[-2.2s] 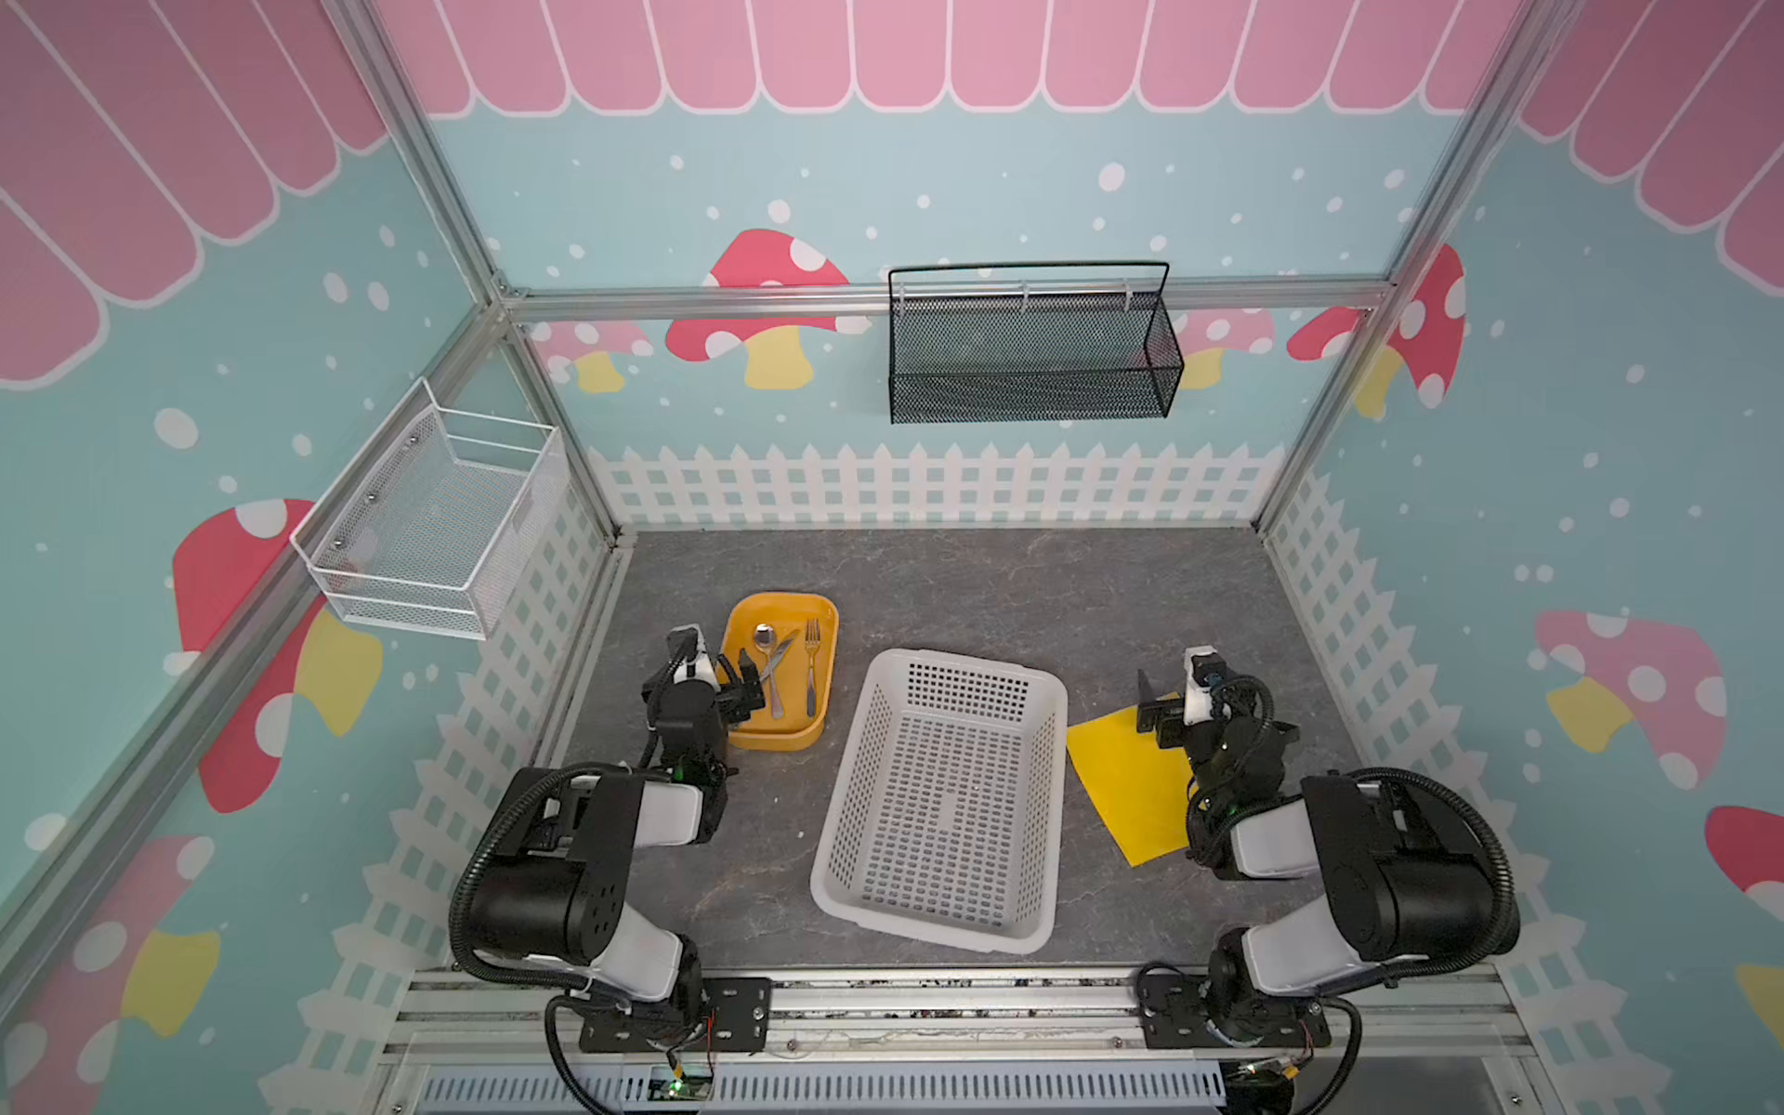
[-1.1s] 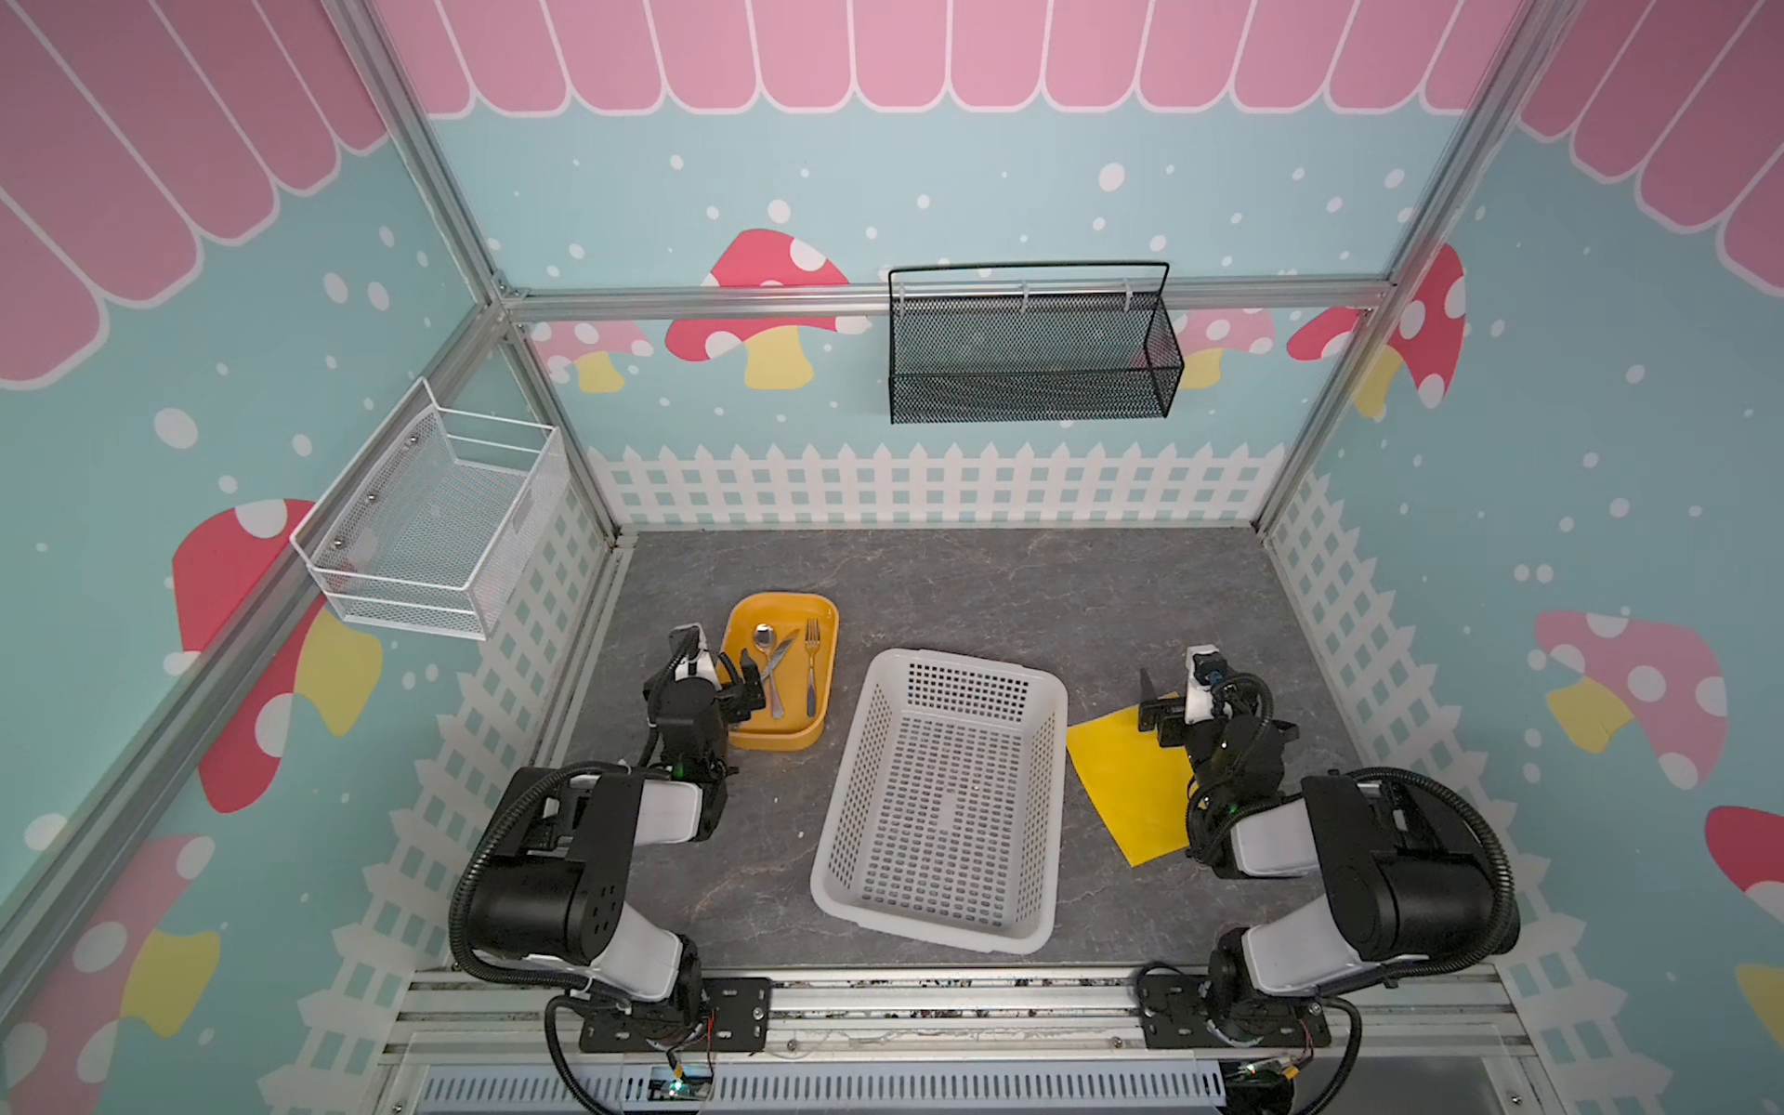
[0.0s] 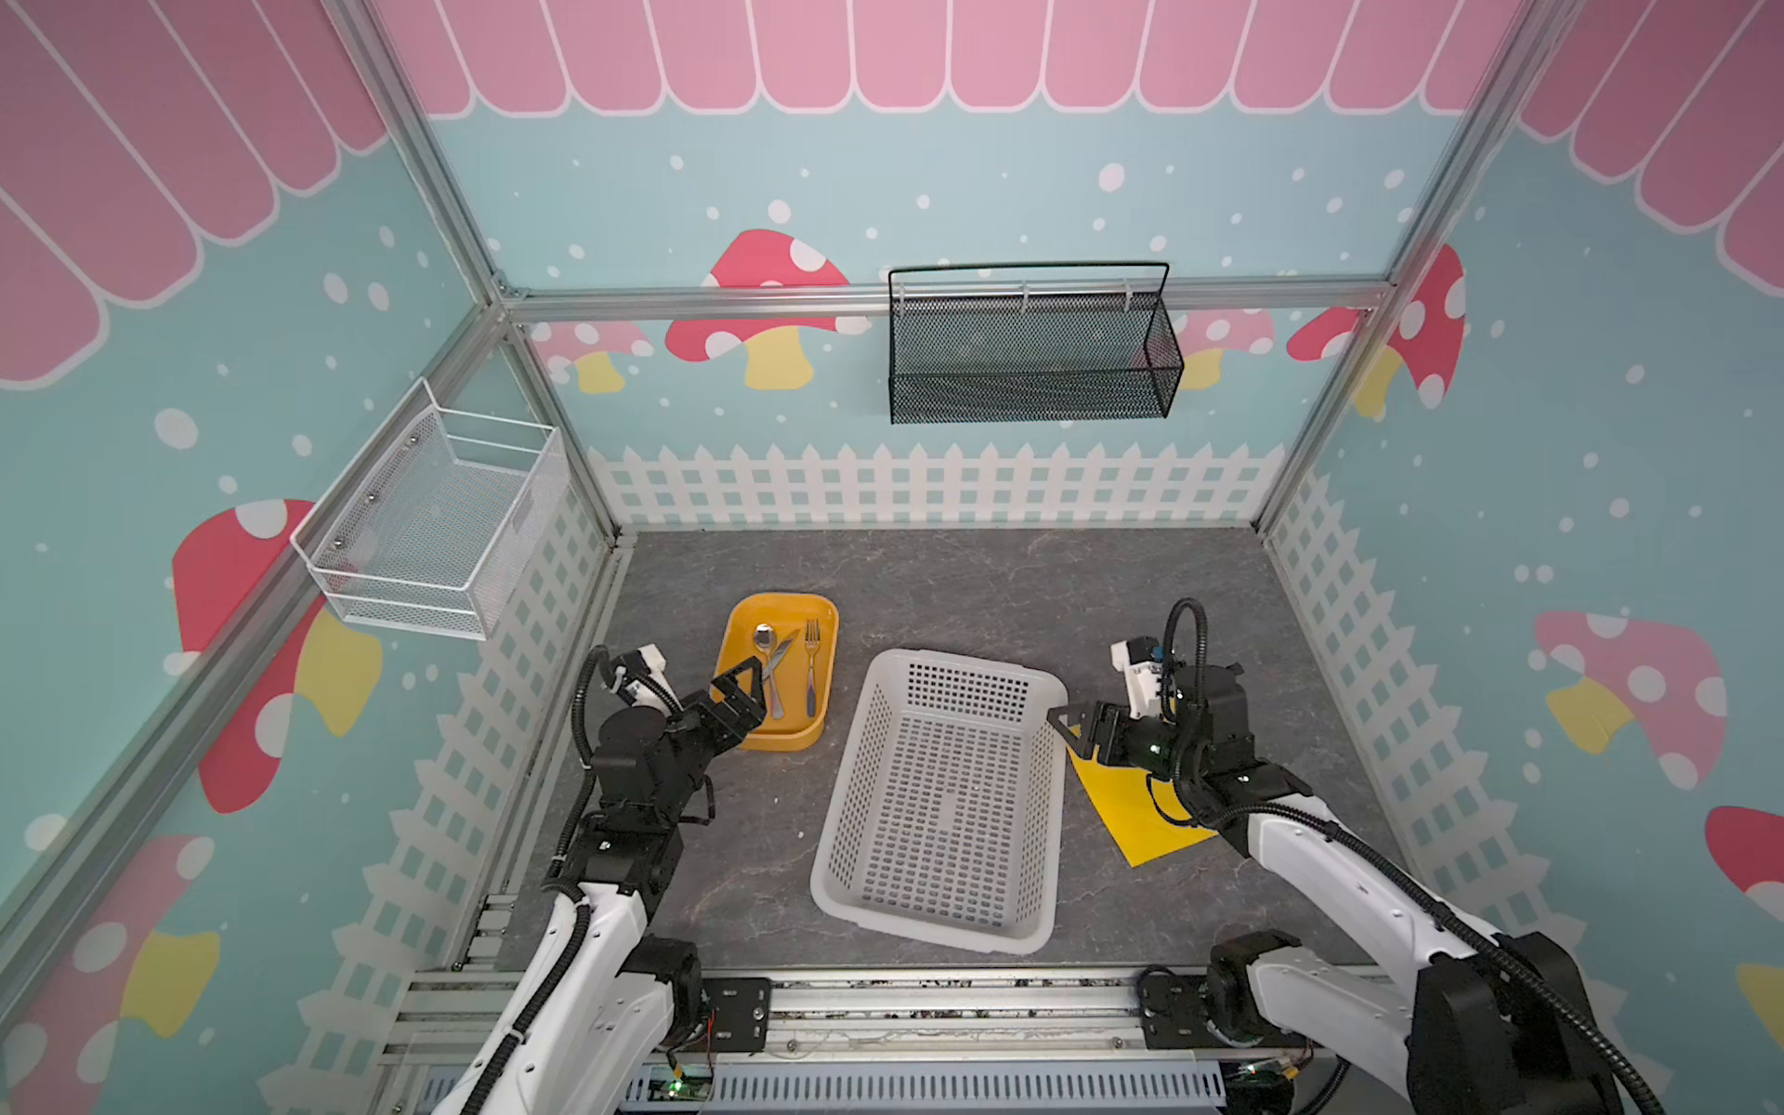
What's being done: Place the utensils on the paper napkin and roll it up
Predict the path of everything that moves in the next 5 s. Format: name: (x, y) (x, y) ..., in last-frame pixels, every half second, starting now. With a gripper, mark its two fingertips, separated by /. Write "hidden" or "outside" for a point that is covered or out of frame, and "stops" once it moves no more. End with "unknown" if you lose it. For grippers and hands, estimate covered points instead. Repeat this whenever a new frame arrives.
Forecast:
white perforated basket: (945, 797) (945, 797) (946, 763) (947, 728) (959, 647) (967, 597) stops
yellow paper napkin: (1157, 778) (1157, 778) (1157, 778) (1157, 778) (1157, 778) (1157, 778) (1157, 778) (1140, 780) (1112, 785) (1053, 808) (1040, 817)
robot's left gripper: (705, 691)/(754, 662) (721, 709)/(771, 679) (720, 719)/(772, 689) (719, 728)/(772, 696) (719, 729)/(773, 698) (730, 734)/(782, 703) (765, 742)/(818, 717) (819, 741)/(873, 726) (830, 733)/(885, 720) (859, 740)/(901, 731) (982, 789)/(1003, 789)
robot's right gripper: (1051, 712)/(1077, 718) (1039, 751)/(1067, 759) (1045, 723)/(1058, 728) (1043, 665)/(1048, 668) (1063, 581)/(1068, 585) (1069, 540)/(1073, 543) (1099, 567)/(1125, 579) (1112, 716)/(1138, 729) (1074, 746)/(1095, 757) (984, 792)/(1000, 804) (1077, 758)/(1090, 767)

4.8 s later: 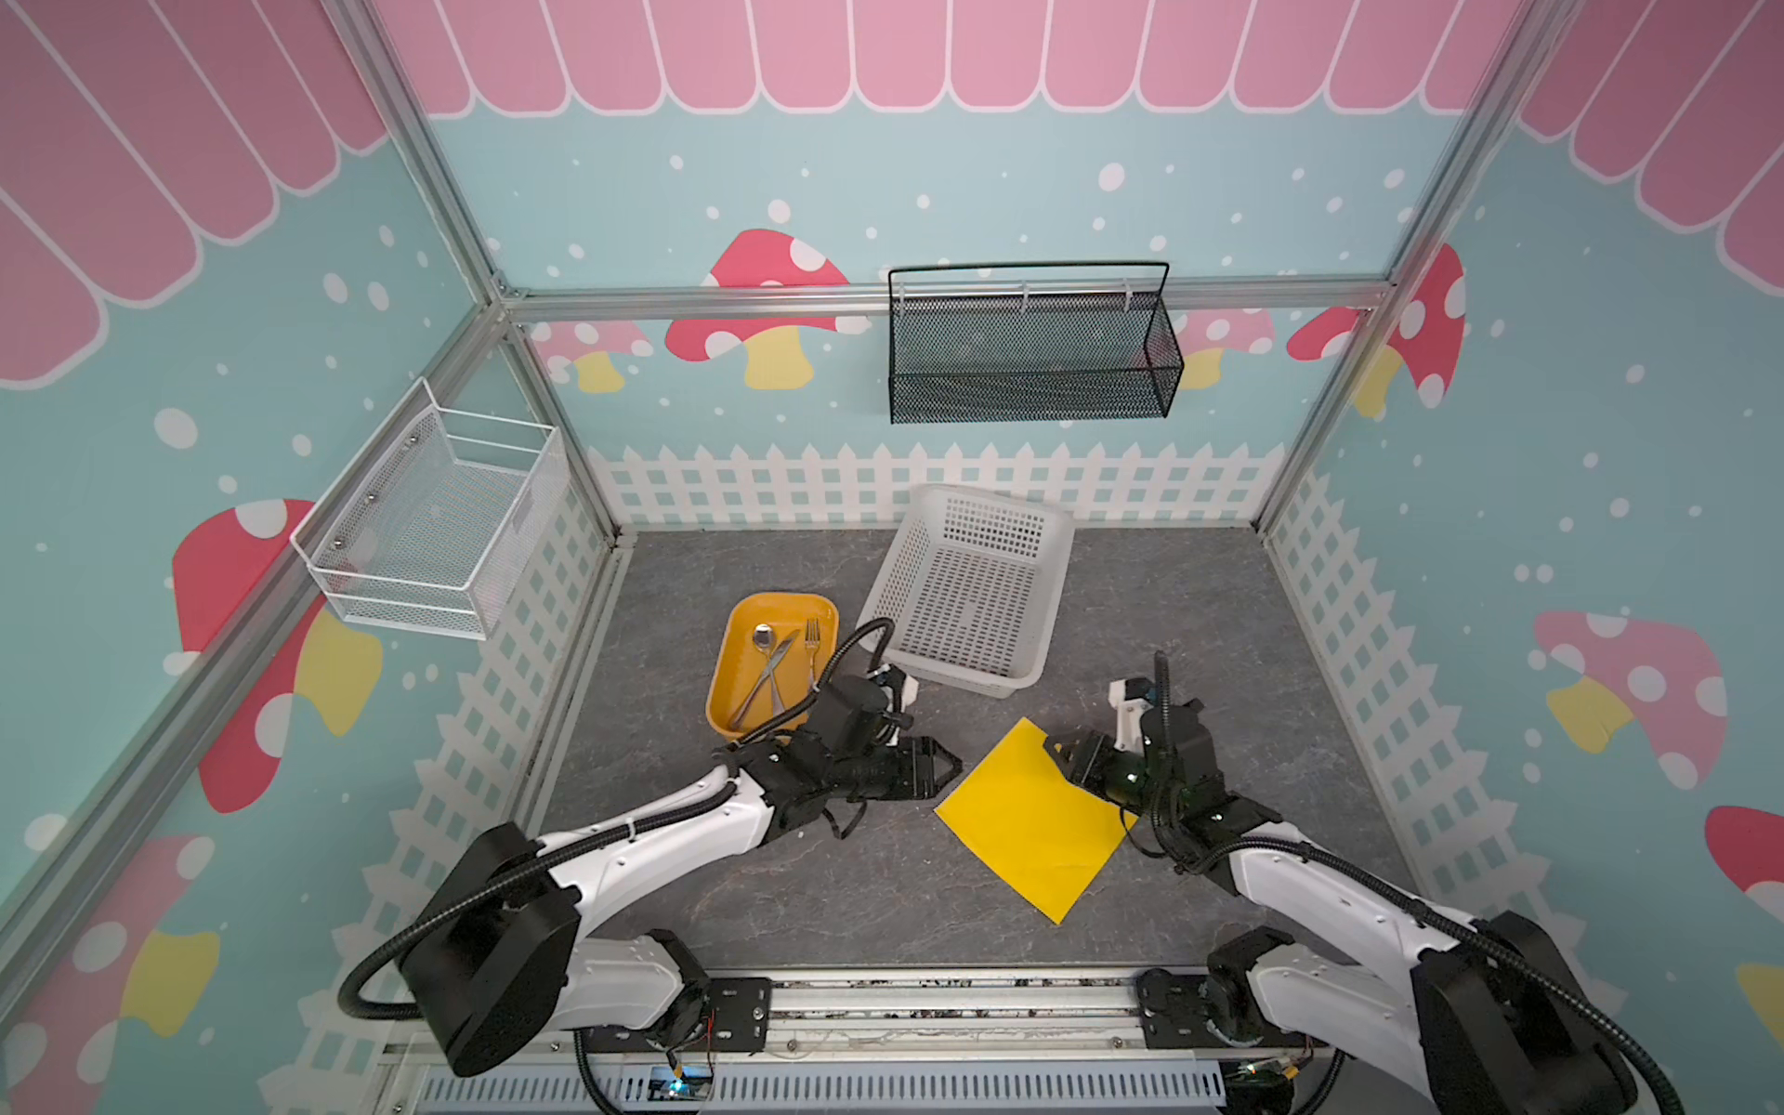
yellow paper napkin: (1040, 817) (1040, 817) (1014, 819) (970, 811) (949, 807) stops
orange plastic tray: (775, 669) (775, 669) (775, 669) (775, 669) (775, 669) (775, 669) (774, 683) (772, 720) (741, 764) stops
metal fork: (811, 666) (811, 666) (811, 666) (811, 666) (811, 666) (811, 666) (811, 666) hidden (780, 769) stops
metal spoon: (769, 666) (769, 666) (769, 666) (769, 666) (769, 666) hidden hidden hidden hidden (728, 767) (728, 766)
metal knife: (764, 677) (764, 677) (764, 677) (764, 677) (764, 677) hidden hidden hidden hidden (716, 780) (717, 779)
robot's left gripper: (929, 768)/(959, 767) (995, 817)/(1016, 818) (947, 814)/(968, 811) (904, 802)/(925, 797) (880, 802)/(902, 795) (867, 779)/(896, 769) (812, 695)/(842, 683) (799, 771)/(830, 757) (775, 794)/(805, 776) (755, 760)/(775, 752) (764, 773)/(785, 766)
robot's right gripper: (1044, 744)/(1057, 753) (1072, 789)/(1086, 797) (1047, 799)/(1063, 807) (1030, 799)/(1047, 806) (1005, 795)/(1021, 800) (1013, 760)/(1034, 766) (1038, 695)/(1063, 700) (1046, 663)/(1072, 668) (1048, 650)/(1075, 653) (973, 686)/(994, 675) (903, 758)/(928, 739)

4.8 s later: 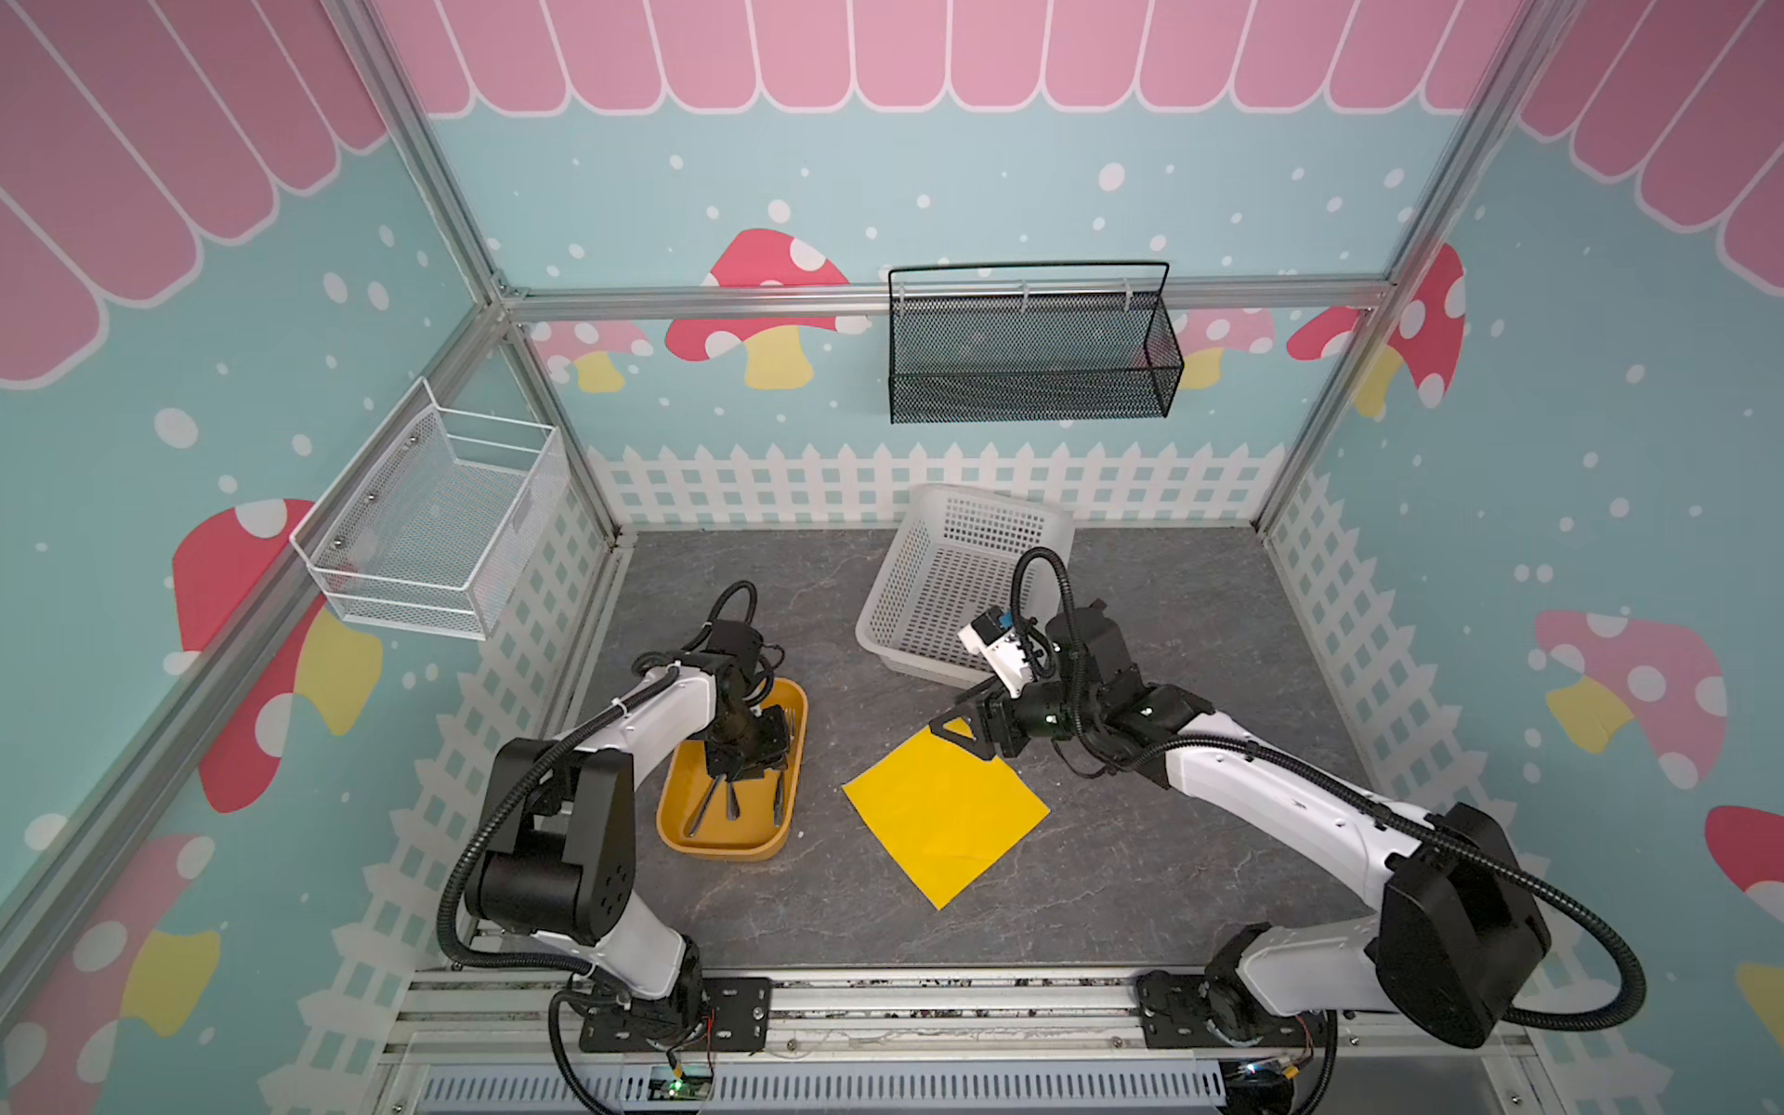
metal fork: (780, 769) (778, 767) (776, 765) (775, 764) (768, 759) (816, 755) (923, 791) (958, 798) stops
robot's left gripper: (763, 772)/(784, 765) (766, 769)/(786, 763) (772, 767)/(786, 764) (778, 766)/(778, 766) (767, 751)/(768, 751) (808, 733)/(808, 733) (933, 789)/(933, 789) (965, 791)/(966, 791) stops
robot's right gripper: (931, 725)/(953, 708) (902, 752)/(930, 734) (902, 742)/(931, 724) (903, 739)/(934, 721) (921, 716)/(957, 700) (979, 724)/(1016, 724) (1013, 762)/(1045, 777) (1018, 750)/(1049, 764) stops

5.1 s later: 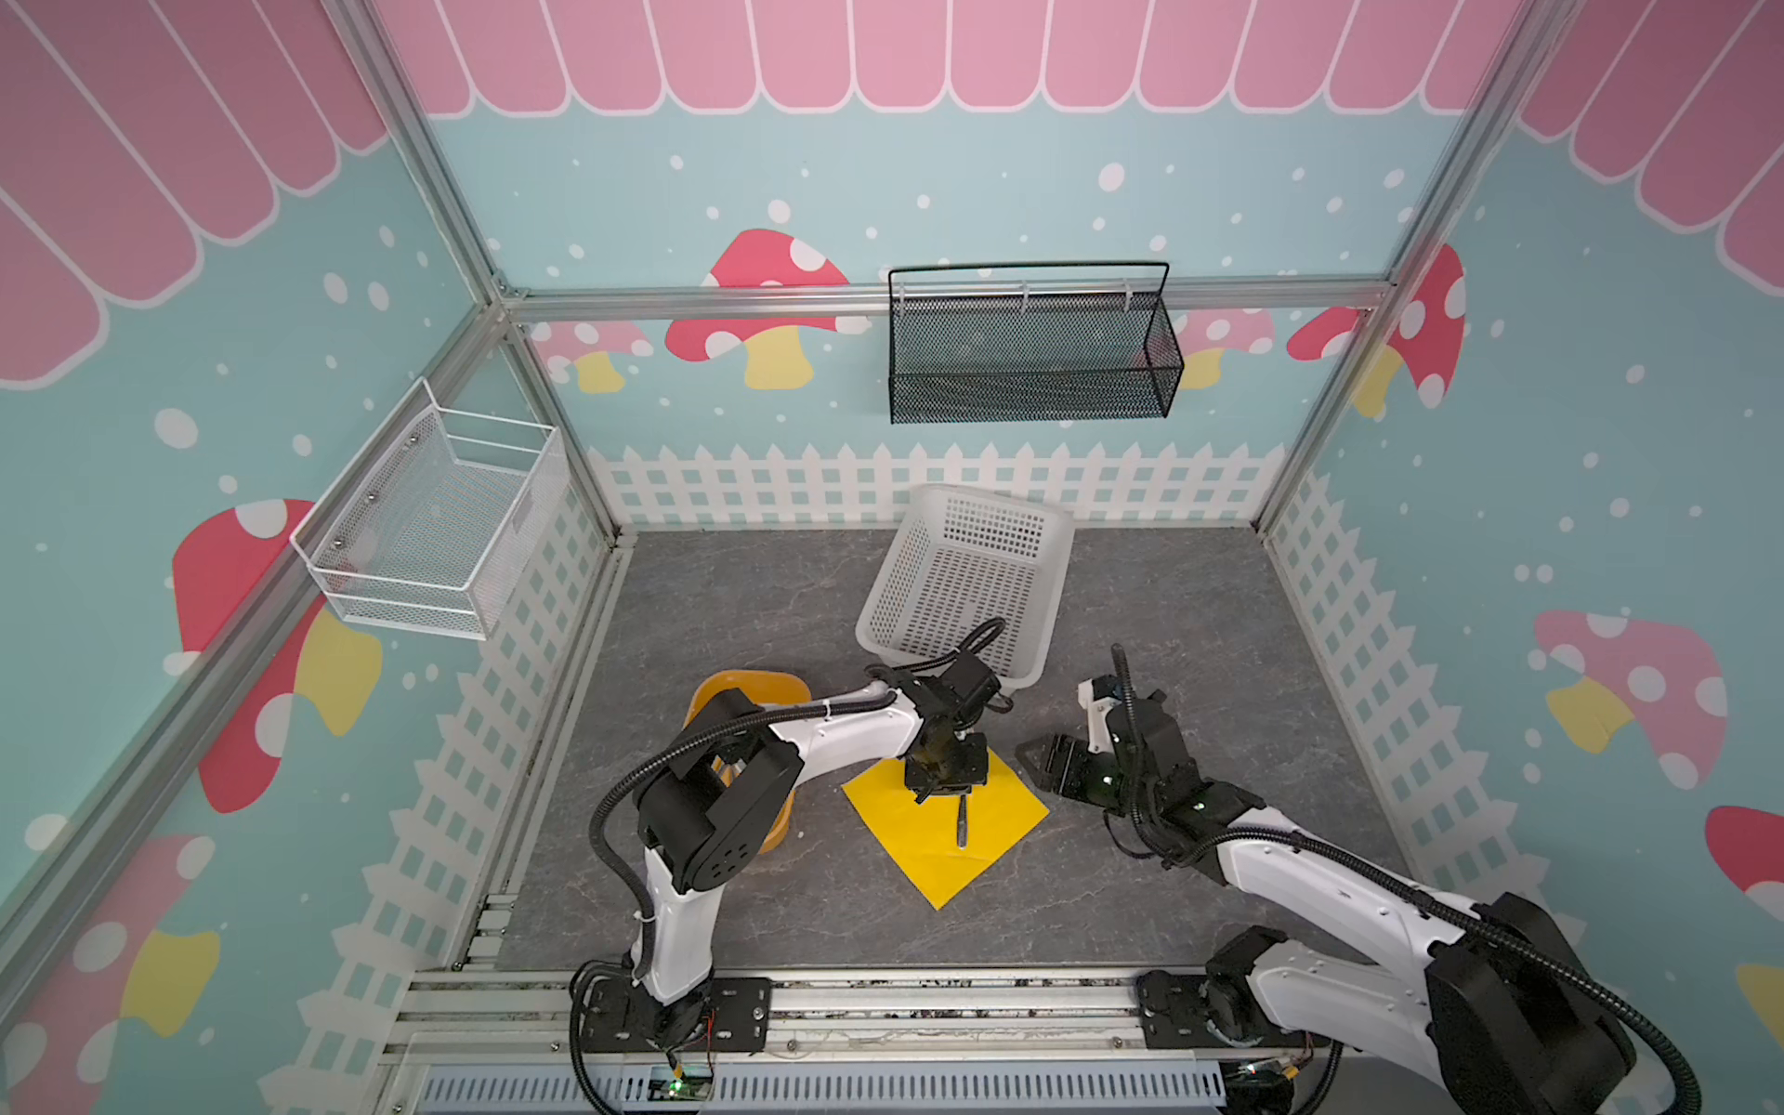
robot's left gripper: (963, 788)/(969, 788) (955, 774)/(971, 773) (897, 743)/(917, 739) (745, 758)/(764, 745) (727, 769)/(743, 758) (730, 772)/(744, 764) (747, 768)/(758, 762) stops
robot's right gripper: (1018, 749)/(1049, 763) (1017, 745)/(1051, 758) (992, 719)/(1026, 720) (889, 734)/(920, 715) (834, 768)/(869, 738) (823, 759)/(859, 730) (815, 750)/(856, 724) (811, 747)/(857, 722) (811, 748)/(858, 723) (812, 749)/(859, 724) (820, 735)/(869, 709)

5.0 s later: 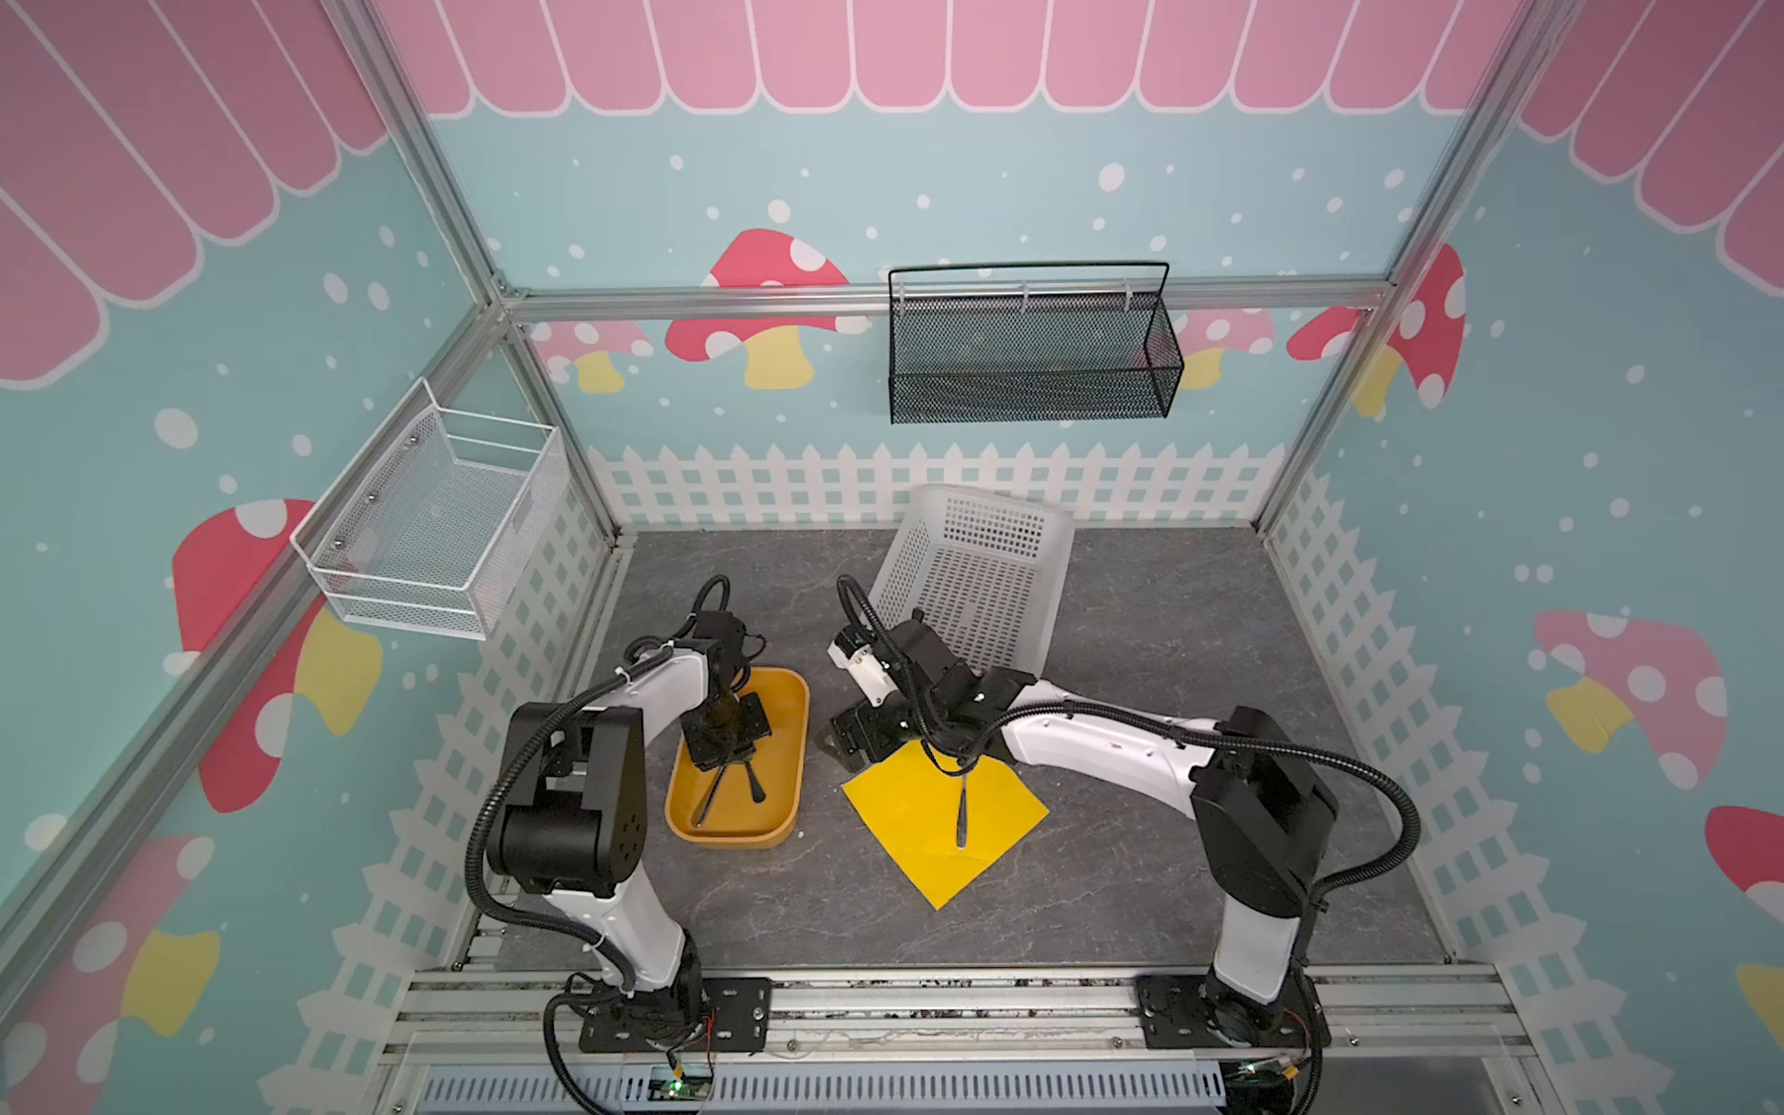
metal spoon: (744, 753) (758, 750) (850, 768) (934, 801) (945, 796) stops
robot's left gripper: (746, 758)/(746, 758) (752, 745)/(752, 745) (857, 766)/(857, 766) (939, 803)/(939, 803) (949, 797)/(950, 797) (949, 792)/(950, 792) (946, 790)/(954, 790) (933, 776)/(949, 776) (850, 738)/(870, 733) (785, 764)/(805, 754) (805, 777)/(824, 764)
robot's right gripper: (820, 737)/(868, 711) (850, 718)/(902, 695) (931, 727)/(984, 722) (980, 740)/(1027, 750) (983, 743)/(1030, 754) (983, 745)/(1029, 756) (983, 746)/(1029, 757) (983, 743)/(1029, 753) (954, 724)/(993, 723) (897, 729)/(932, 715) (892, 735)/(926, 722)

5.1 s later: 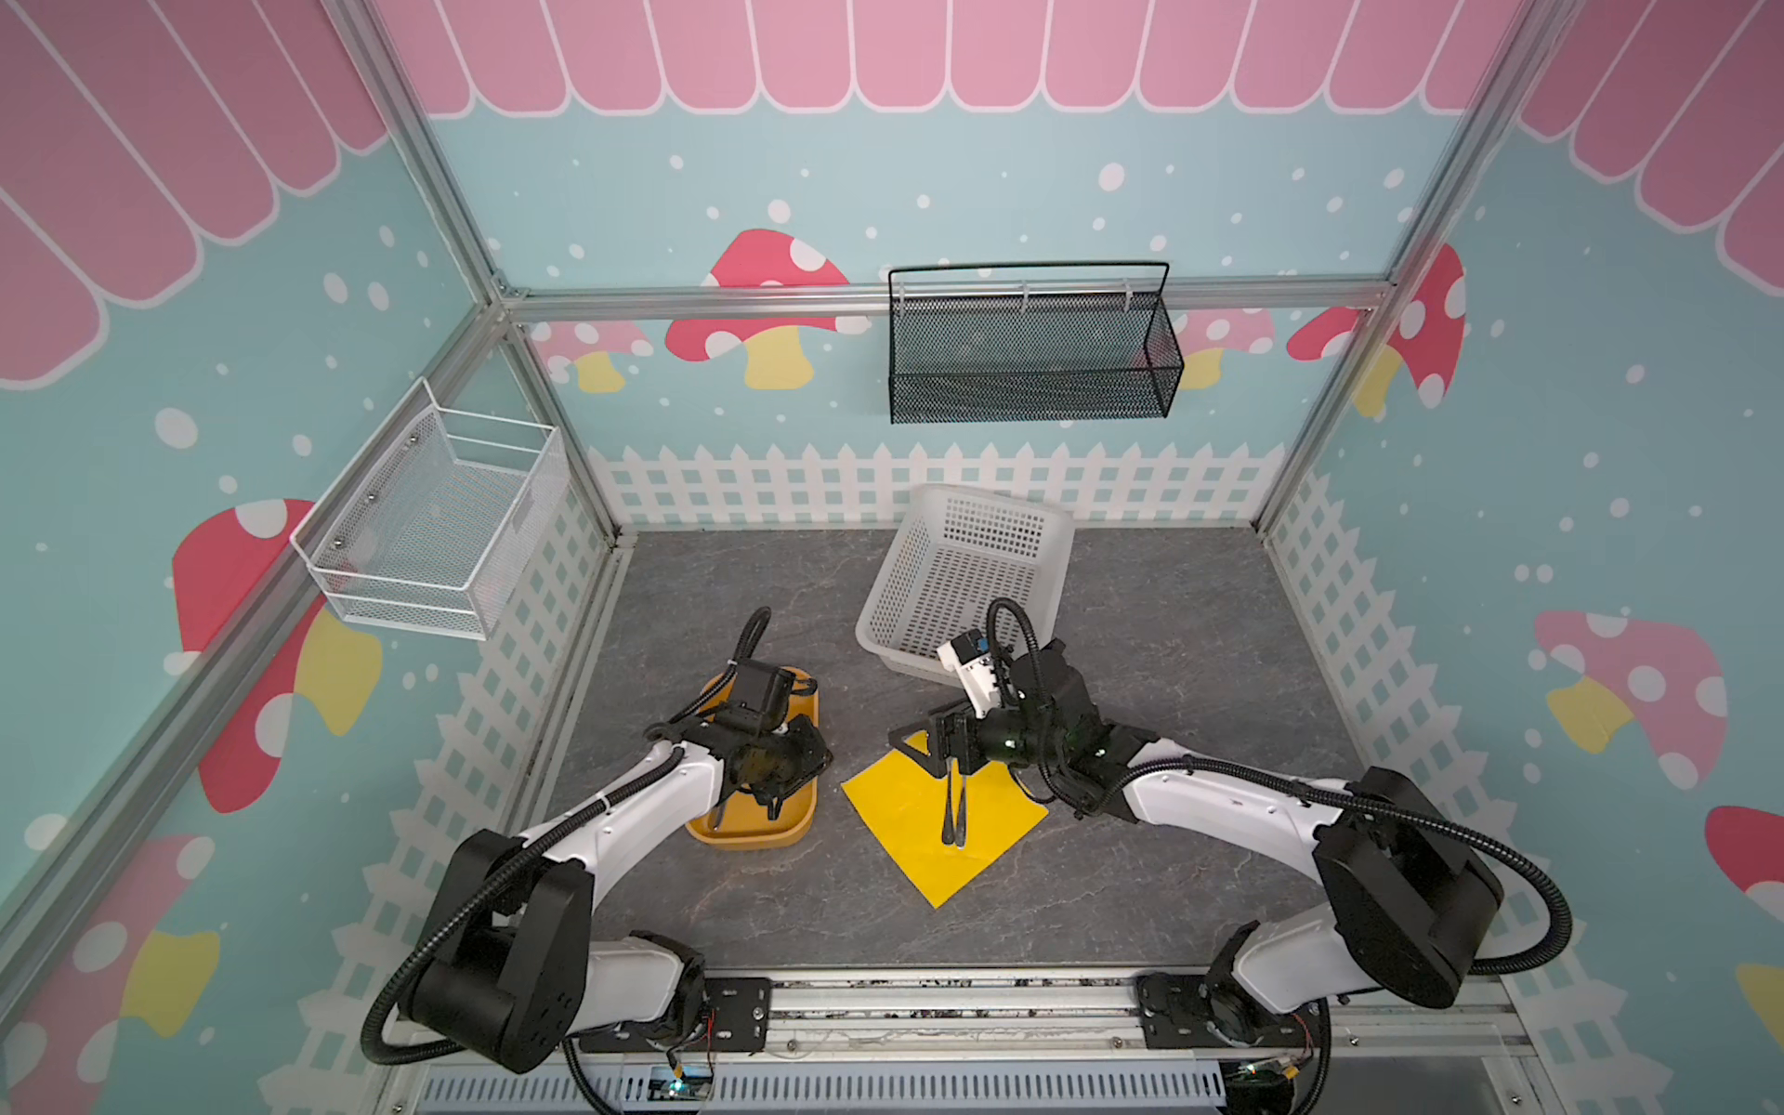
robot's left gripper: (811, 771)/(830, 757) (779, 743)/(800, 729) (734, 777)/(759, 768) (730, 777)/(755, 769) (747, 773)/(754, 771) (742, 786)/(759, 781) (746, 780)/(759, 776) (750, 779)/(759, 776) (757, 779)/(761, 778) (756, 786)/(761, 785) (755, 764)/(760, 763)
robot's right gripper: (892, 735)/(927, 722) (860, 744)/(892, 725) (826, 773)/(858, 746) (829, 771)/(862, 743) (837, 763)/(873, 734) (839, 759)/(877, 732) stops

